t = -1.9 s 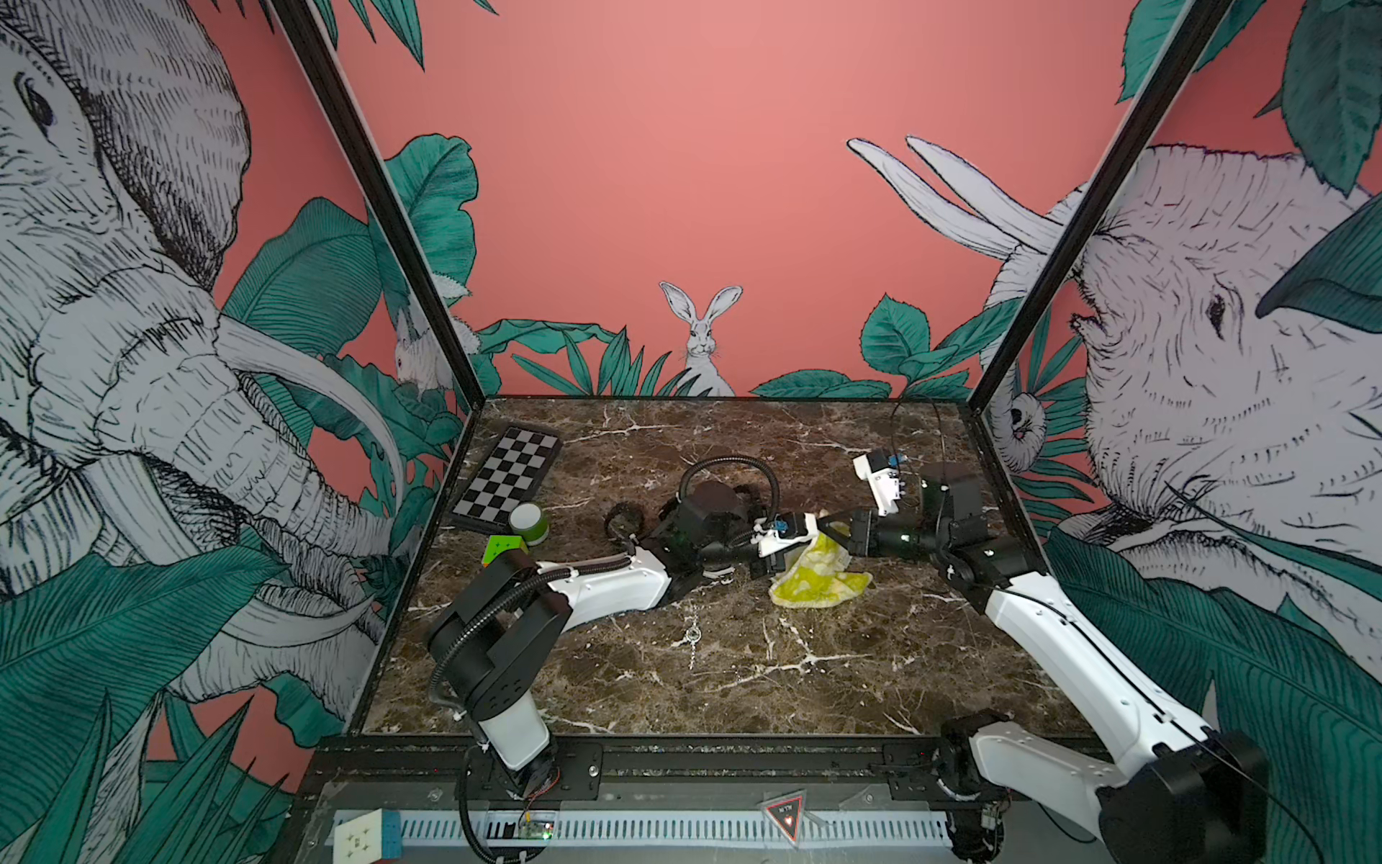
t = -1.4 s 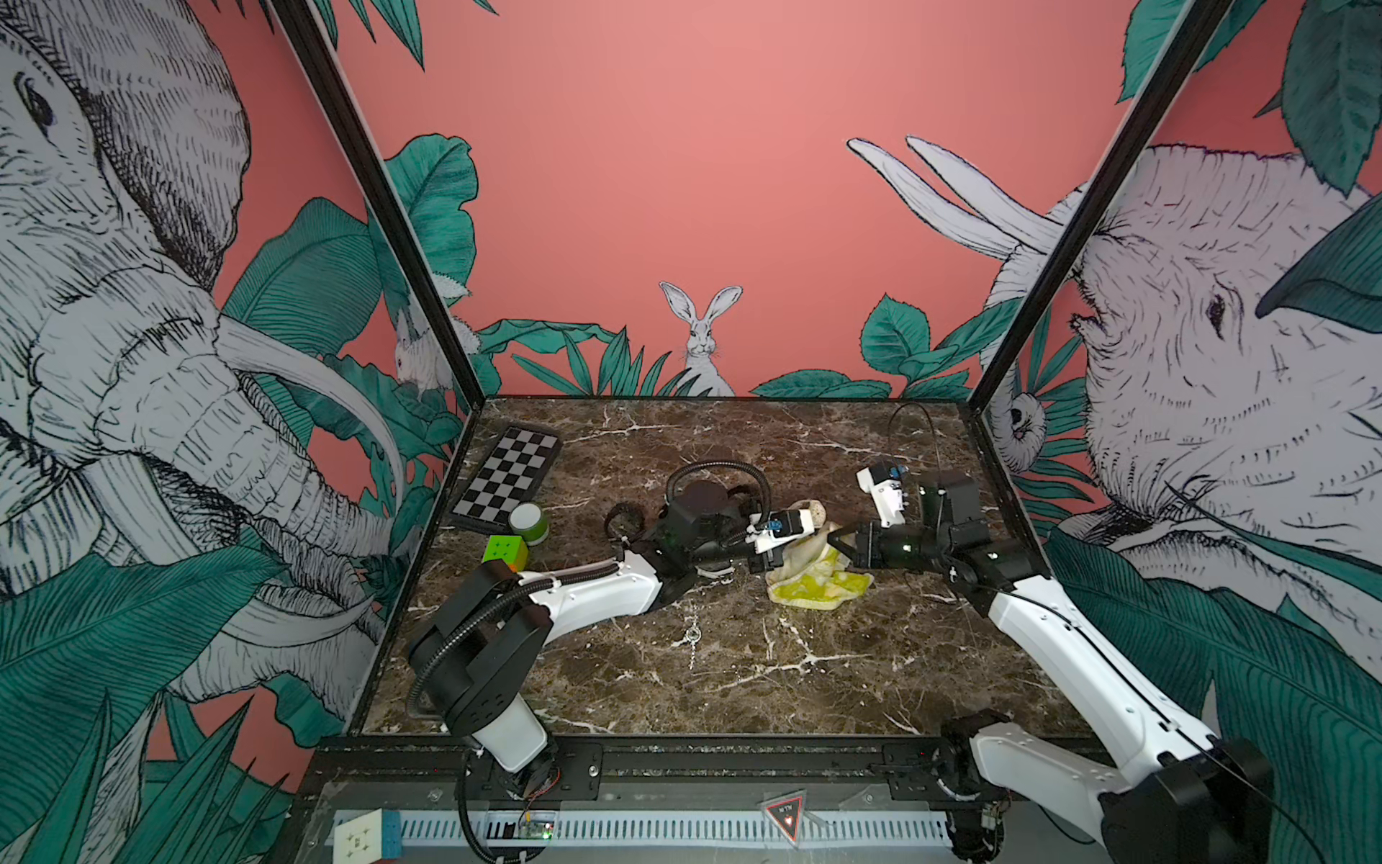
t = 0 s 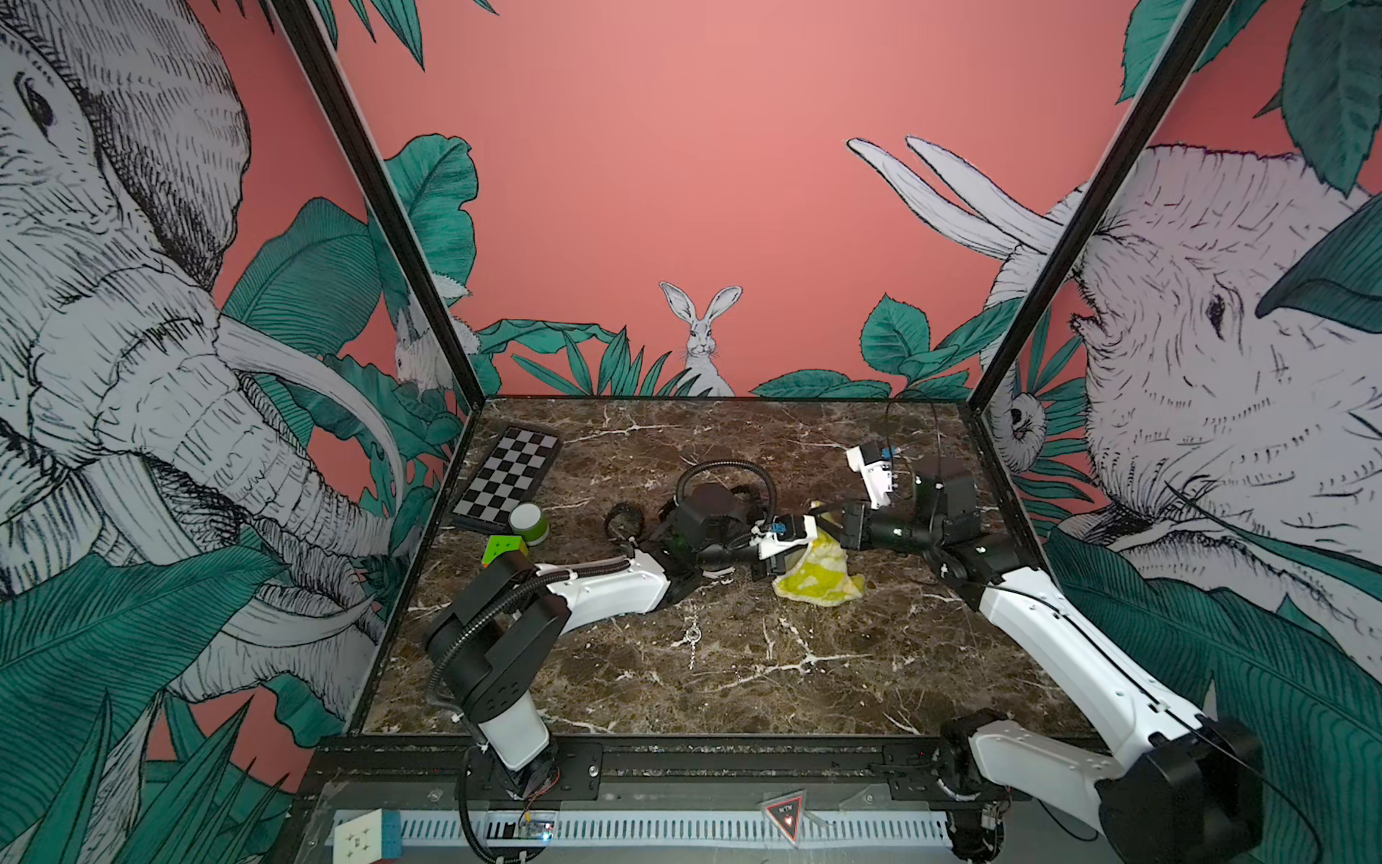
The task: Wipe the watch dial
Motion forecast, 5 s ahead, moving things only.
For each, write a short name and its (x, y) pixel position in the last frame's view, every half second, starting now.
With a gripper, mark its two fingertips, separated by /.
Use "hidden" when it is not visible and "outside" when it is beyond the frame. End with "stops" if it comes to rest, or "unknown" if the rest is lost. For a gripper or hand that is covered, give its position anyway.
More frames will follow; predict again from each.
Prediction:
yellow cloth: (816, 572) (815, 575) (814, 577) (818, 577) (818, 577) (817, 577) (814, 576) (816, 562) (823, 572) (816, 579) (846, 572)
beige watch: (808, 544) (801, 544) (795, 544) (780, 559) (773, 566) (759, 583) (751, 585) (773, 572) (808, 551) stops
robot's left gripper: (817, 536)/(817, 536) (815, 535)/(815, 535) (807, 530)/(807, 531) (792, 547)/(792, 547) (772, 573)/(772, 573) (759, 595)/(759, 595) (750, 598)/(750, 598) (774, 582)/(774, 582) (809, 558)/(809, 558) stops
robot's right gripper: (811, 523)/(811, 523) (819, 525)/(820, 525) (847, 535)/(847, 535) (858, 539)/(876, 542) (854, 551)/(885, 552) (801, 579)/(831, 577) (790, 574)/(807, 573) (819, 551)/(820, 550) (823, 558)/(823, 558) (814, 563)/(815, 563) (864, 553)/(864, 553)

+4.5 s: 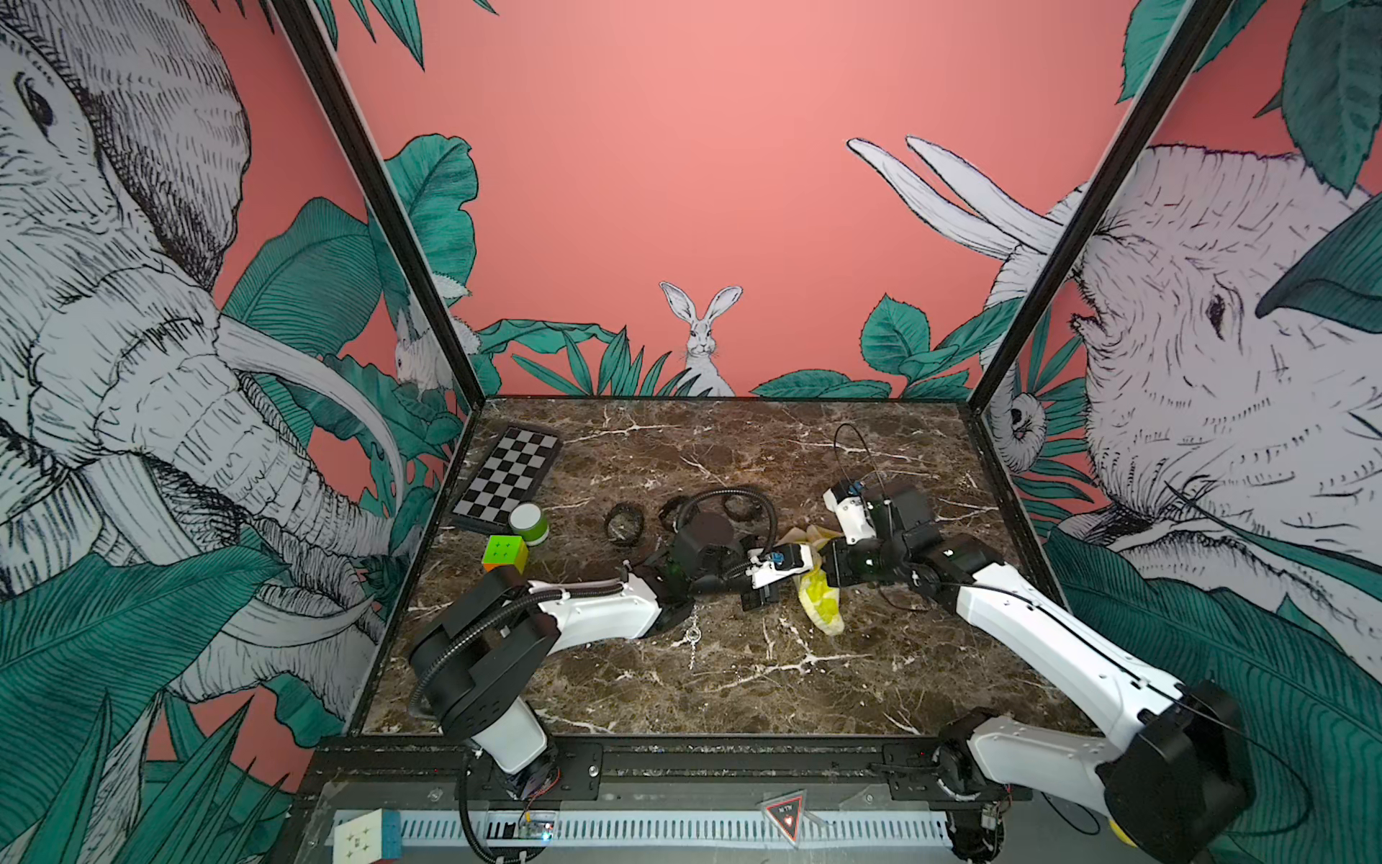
yellow cloth: (816, 579) (846, 572) (851, 568) (855, 568) (860, 565) (869, 567) (872, 568) (872, 568) (861, 569) (848, 576) (843, 583)
beige watch: (805, 555) (801, 555) (798, 557) (803, 543) (807, 519) hidden hidden hidden (790, 499) stops
robot's left gripper: (807, 566)/(807, 567) (802, 565)/(802, 566) (799, 568)/(799, 568) (801, 547)/(801, 547) (809, 511)/(809, 511) (805, 493)/(805, 493) (798, 493)/(802, 499) (794, 493)/(802, 505) (751, 531)/(760, 541) (688, 605)/(699, 611) (680, 621)/(693, 626)
robot's right gripper: (814, 563)/(815, 563) (864, 553)/(864, 553) (877, 549)/(877, 549) (885, 554)/(885, 554) (898, 548)/(898, 548) (912, 557)/(912, 557) (912, 558)/(912, 558) (911, 556)/(912, 556) (890, 555)/(891, 555) (847, 556)/(858, 557) (853, 548)/(873, 550)

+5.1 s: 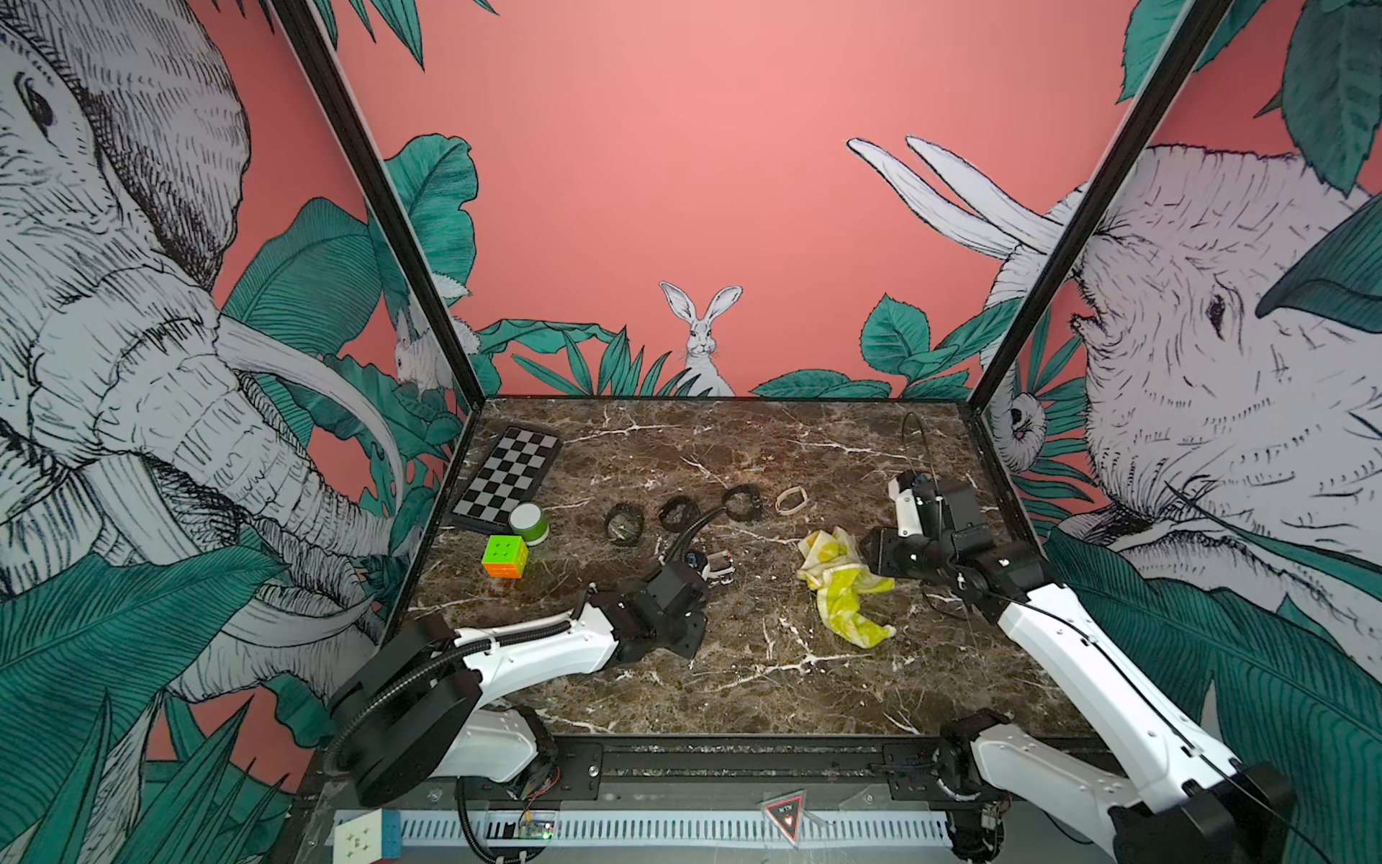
yellow cloth: (842, 585) (842, 585) (842, 585) (842, 585) (842, 585) (842, 585) (842, 585) (841, 586) (838, 587) (832, 590) (810, 590)
rose gold watch with pale strap: (715, 566) (715, 566) (715, 566) (715, 566) hidden hidden (731, 595) (734, 595) (736, 594) stops
robot's left gripper: (688, 617)/(701, 623) (685, 608)/(698, 613) (700, 614)/(706, 616) (724, 603)/(724, 603) (755, 591)/(761, 594) (743, 591)/(756, 601) (710, 610)/(724, 618) stops
robot's right gripper: (858, 549)/(879, 551) (859, 544)/(880, 545) (863, 551)/(885, 552) (867, 555)/(889, 556) (869, 563)/(891, 564) (861, 568)/(882, 569) (826, 580)/(846, 579) (816, 598)/(836, 597) (806, 604)/(821, 604) (799, 596)/(799, 596) (770, 588)/(770, 588)

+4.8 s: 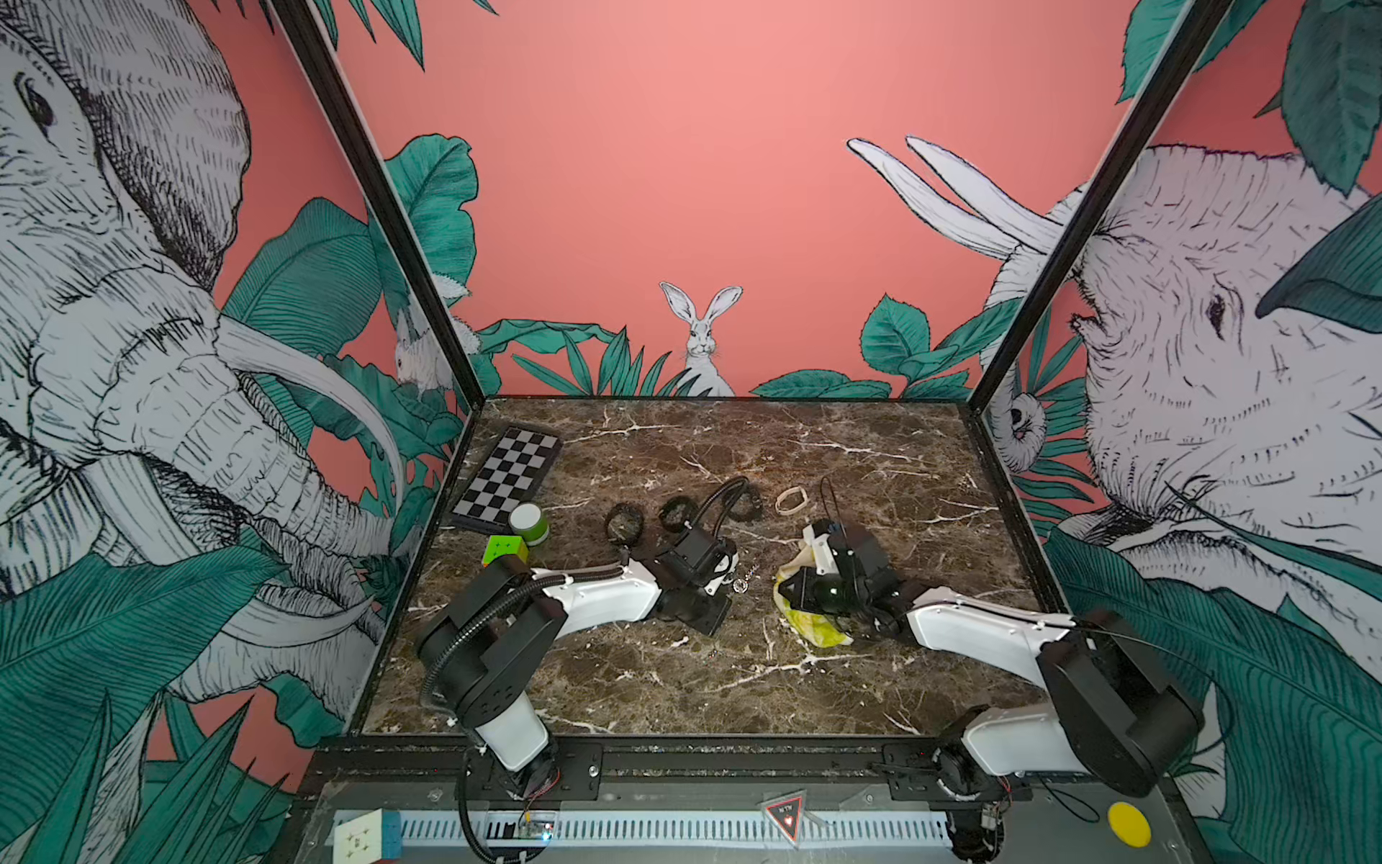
yellow cloth: (816, 592) (800, 587) (796, 585) stops
robot's right gripper: (780, 592)/(780, 592) (748, 583)/(749, 583) (744, 587)/(744, 587) (764, 584)/(765, 584) (756, 572)/(756, 572) (759, 581)/(759, 581) (770, 581)/(770, 581) (756, 578)/(756, 578) (752, 589)/(753, 589) (768, 580)/(768, 580) (759, 575)/(759, 575)

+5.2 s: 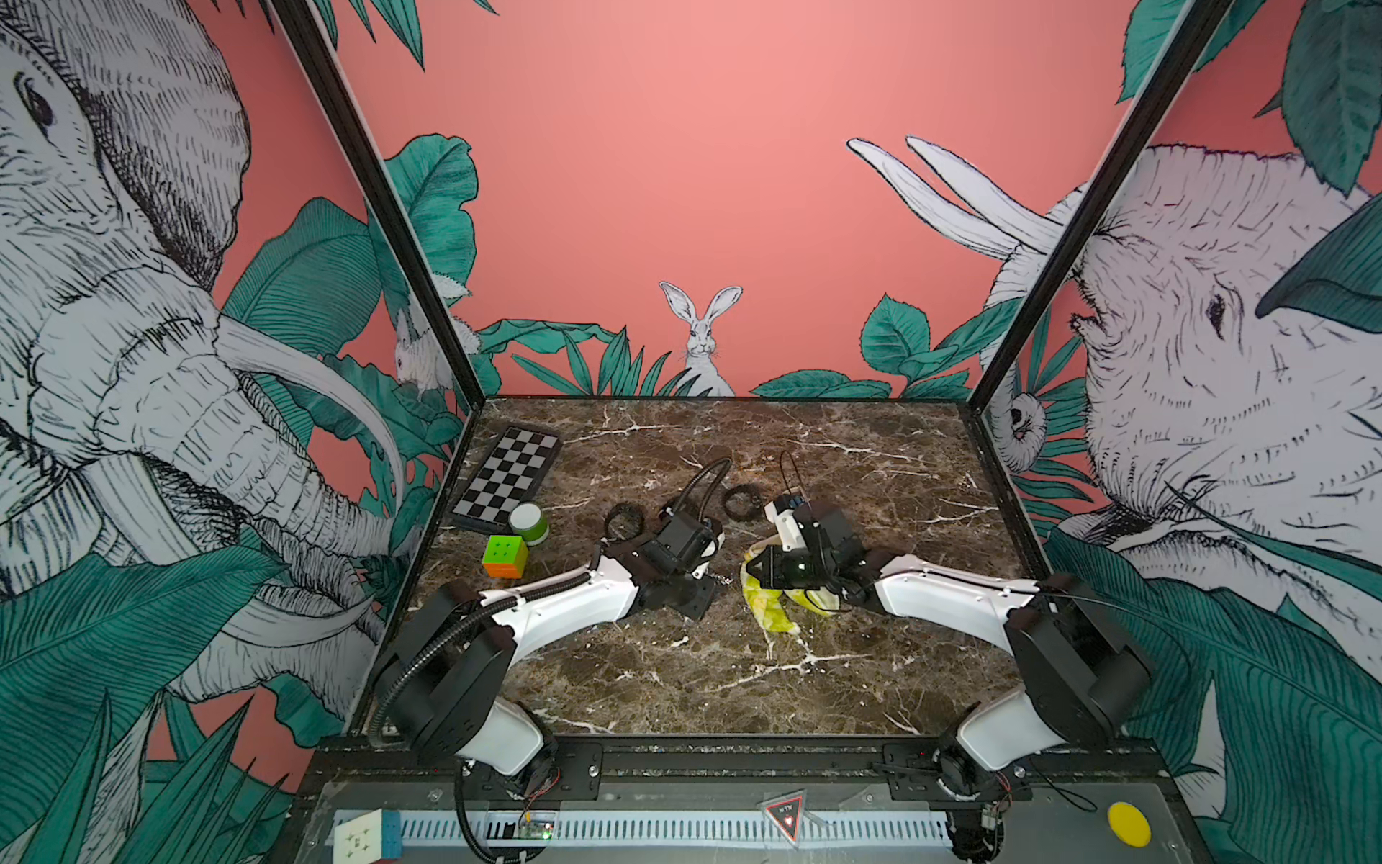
yellow cloth: (786, 583) (775, 581) stops
robot's left gripper: (701, 589)/(705, 591) (672, 552)/(678, 554) (679, 560)/(685, 562) (680, 556)/(685, 559) (684, 557)/(687, 558) (685, 563)/(687, 564) (682, 570)/(683, 571) (681, 575)/(684, 576) stops
robot's right gripper: (749, 573)/(750, 573) (729, 573)/(729, 573) (740, 568)/(741, 568) (723, 560)/(723, 560) (705, 564)/(706, 564) (705, 573)/(705, 573) (722, 579)/(722, 579) (722, 572)/(722, 572) (706, 581)/(706, 581) (708, 586)/(708, 586) (718, 593)/(718, 593)

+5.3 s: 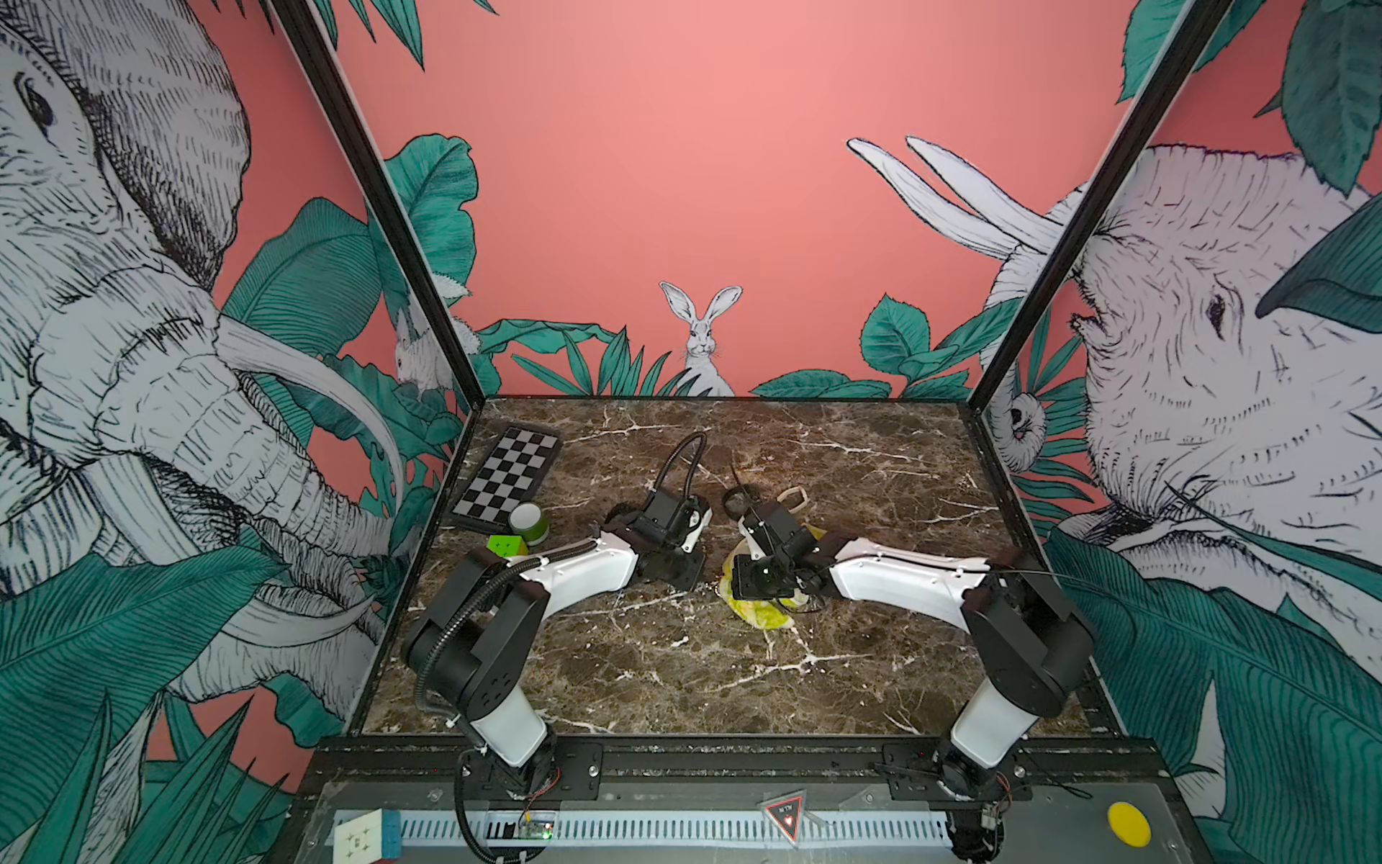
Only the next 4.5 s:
rose gold watch with pale strap: (710, 577) (719, 579) (720, 582) (723, 586) (729, 589) (726, 588) (732, 587) stops
robot's left gripper: (695, 566)/(700, 568) (704, 573)/(709, 575) (703, 579)/(707, 581) (707, 583)/(710, 584) (704, 585)/(708, 586) (703, 586)/(709, 589) (707, 582)/(725, 595) (716, 581)/(728, 596) (720, 591)/(723, 594) (721, 592)/(723, 594)

